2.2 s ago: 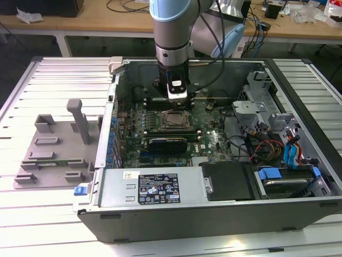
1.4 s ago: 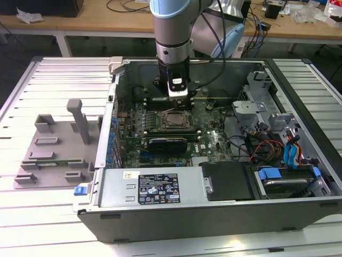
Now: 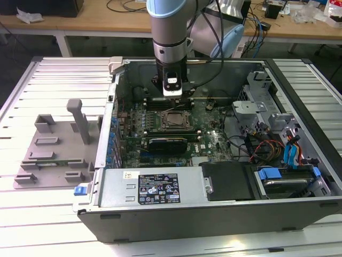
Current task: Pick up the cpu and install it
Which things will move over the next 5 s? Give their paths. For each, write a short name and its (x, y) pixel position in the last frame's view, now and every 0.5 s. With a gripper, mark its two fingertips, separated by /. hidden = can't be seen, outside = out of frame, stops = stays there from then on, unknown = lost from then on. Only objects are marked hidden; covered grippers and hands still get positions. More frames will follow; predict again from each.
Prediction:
gripper: (175, 106)/(175, 106) (176, 107)/(176, 107) (177, 109)/(176, 109) (178, 109)/(178, 109) (178, 107)/(178, 107) (178, 105)/(178, 105) (178, 104)/(178, 104) (179, 102)/(178, 102) (179, 99)/(179, 99) (178, 101)/(178, 101) (177, 103)/(177, 103)

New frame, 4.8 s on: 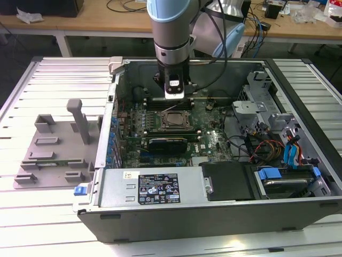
gripper: (177, 103)/(177, 103) (177, 105)/(177, 105) (177, 108)/(177, 108) (178, 108)/(178, 107) (176, 106)/(176, 106) (174, 106)/(174, 106) (173, 106)/(173, 106) (175, 107)/(174, 107) stops

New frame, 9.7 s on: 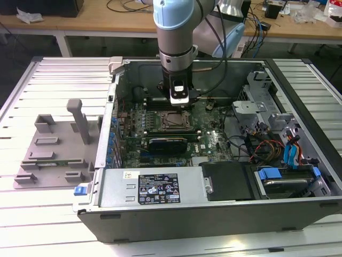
gripper: (180, 111)/(180, 111) (181, 105)/(181, 105) (182, 109)/(182, 109) (183, 115)/(182, 115) (179, 117)/(179, 117) (178, 117)/(177, 117) (177, 117)/(177, 117) (177, 117)/(177, 117) (177, 116)/(177, 116) (178, 113)/(178, 113) (178, 113)/(178, 113)

